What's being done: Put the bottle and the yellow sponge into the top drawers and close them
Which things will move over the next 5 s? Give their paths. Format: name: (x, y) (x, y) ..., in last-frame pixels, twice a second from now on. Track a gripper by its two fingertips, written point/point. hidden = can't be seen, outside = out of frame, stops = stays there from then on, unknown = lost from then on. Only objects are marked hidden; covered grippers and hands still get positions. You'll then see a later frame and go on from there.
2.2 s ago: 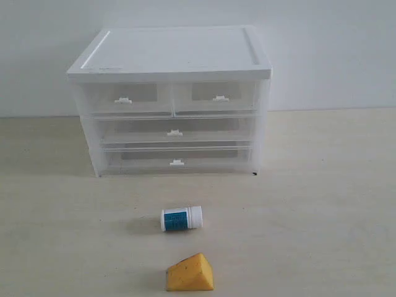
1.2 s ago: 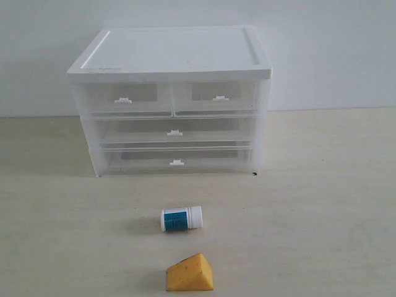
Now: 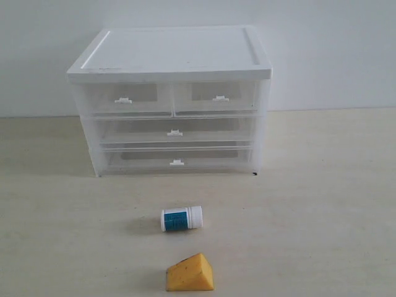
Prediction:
small clear plastic drawer: (215, 96) (215, 96) (215, 96) (215, 96) (215, 96) (215, 96) (215, 96) (215, 96) (215, 96) (220, 102) (224, 109)
robot's left gripper: outside outside (66, 109)/(67, 107) (107, 115)/(108, 114) (106, 100)/(107, 99) (102, 97)/(114, 83) (112, 101)/(124, 86) stops
robot's right gripper: outside outside (379, 155)/(379, 155) (257, 127)/(257, 127) (238, 114)/(238, 114) (230, 98)/(232, 119) (224, 86)/(226, 107) (214, 87)/(218, 108) (210, 99)/(211, 100) (210, 111)/(210, 112) (218, 128)/(218, 128)

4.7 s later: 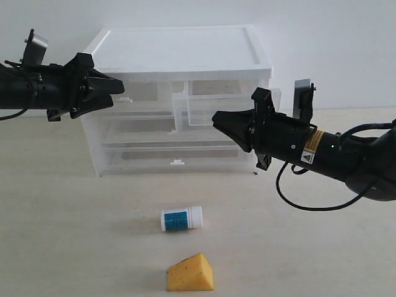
yellow sponge wedge: (191, 274) (191, 274) (190, 273) (190, 271) (189, 270) (187, 271) (184, 272) (179, 282) (169, 284) (164, 282) (164, 282)
robot's right gripper: (213, 119)/(214, 119) (219, 140)/(219, 140) (202, 226)/(213, 218) (199, 276)/(209, 243) (201, 266)/(209, 231) (196, 275)/(202, 239) (189, 285)/(194, 246) outside/(176, 279) (175, 295)/(179, 254) (159, 218)/(168, 184) (170, 235)/(175, 204)

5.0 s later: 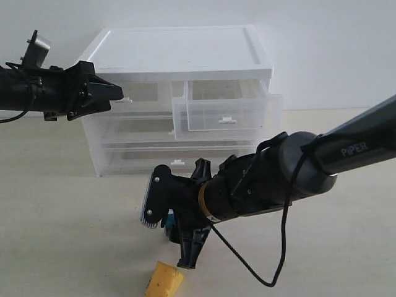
white bottle with teal label: (182, 222) (180, 170) (189, 61) (226, 49) (220, 75) (229, 104) (229, 104) (229, 104) (229, 104) (217, 106) (212, 107)
robot's right gripper: (170, 235)/(175, 204) (170, 182)/(178, 162) (173, 69)/(188, 49) (209, 59)/(222, 40) (203, 73)/(215, 55) (202, 76)/(220, 52) (236, 39)/(254, 25) (229, 52)/(234, 49) (229, 73)/(231, 72) (229, 78)/(230, 78) (210, 61)/(212, 61)

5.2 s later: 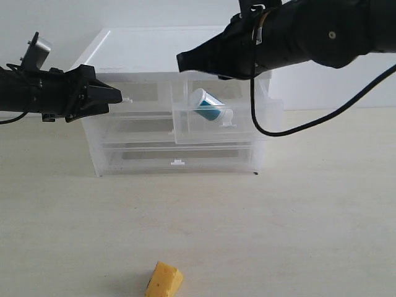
white bottle with teal label: (212, 107) (212, 113) (213, 118) (213, 118) hidden hidden (209, 97) stops
small clear plastic drawer: (225, 113) (225, 113) (225, 113) (225, 113) (225, 113) (220, 101) (216, 96) stops
robot's left gripper: (110, 107)/(123, 96) (109, 107)/(123, 97) (109, 107)/(123, 97) (109, 107)/(123, 97) (109, 107)/(123, 97) (109, 108)/(122, 97) (108, 108)/(122, 97) (108, 108)/(122, 97) (115, 103)/(124, 88) (118, 111)/(126, 94) (113, 118)/(122, 102)
robot's right gripper: (209, 67)/(210, 67) (197, 98)/(198, 98) (219, 88)/(220, 88) (238, 119)/(248, 117) (211, 143)/(245, 137) (194, 103)/(228, 96) (206, 97)/(238, 92) (215, 93)/(248, 88) (240, 112)/(249, 110) (223, 105)/(255, 99) (206, 100)/(235, 95)

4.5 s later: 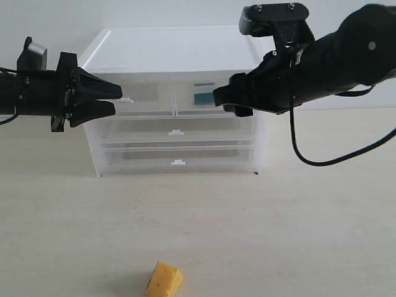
small clear plastic drawer: (128, 97) (128, 97) (128, 97) (128, 97) (128, 97) (128, 97) (128, 97) (128, 97) (128, 97) (129, 98) (126, 110)
robot's left gripper: (118, 111)/(126, 94) (113, 118)/(122, 102) (113, 114)/(122, 97) (113, 113)/(122, 96) (113, 113)/(122, 96) (115, 116)/(123, 99) (122, 113)/(128, 95) (124, 107)/(129, 88) (124, 102)/(125, 100) (126, 106)/(127, 103) (122, 127)/(123, 125)
robot's right gripper: (223, 105)/(255, 99) (206, 100)/(235, 95) (205, 94)/(234, 90) (205, 96)/(235, 92) (205, 102)/(234, 98) (203, 110)/(232, 106) (201, 113)/(229, 109) stops

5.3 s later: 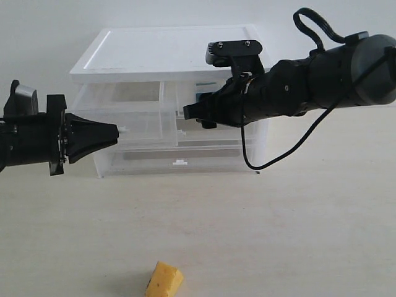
yellow sponge wedge: (164, 282) (164, 282) (164, 282) (164, 282) (164, 282) (164, 282) (165, 282) (168, 280) (178, 269) (172, 204) (129, 105)
small clear plastic drawer: (124, 116) (122, 124) (119, 134) stops
robot's left gripper: (120, 138)/(121, 136) (116, 150)/(117, 148) (116, 169)/(124, 150) (114, 215)/(123, 197) (129, 268)/(148, 268) (141, 280)/(168, 287) (158, 266)/(188, 278) (160, 278)/(182, 287) (170, 274)/(189, 282) (165, 189)/(186, 198) (101, 63)/(122, 62)
robot's right gripper: (199, 115)/(227, 111) (199, 115)/(227, 111) (203, 108)/(231, 103) (207, 114)/(236, 109) (214, 99)/(245, 93) (219, 103)/(251, 96) (220, 103)/(251, 95) (220, 103)/(251, 96) (223, 106)/(254, 98) (224, 107)/(255, 98) (225, 109)/(256, 100)

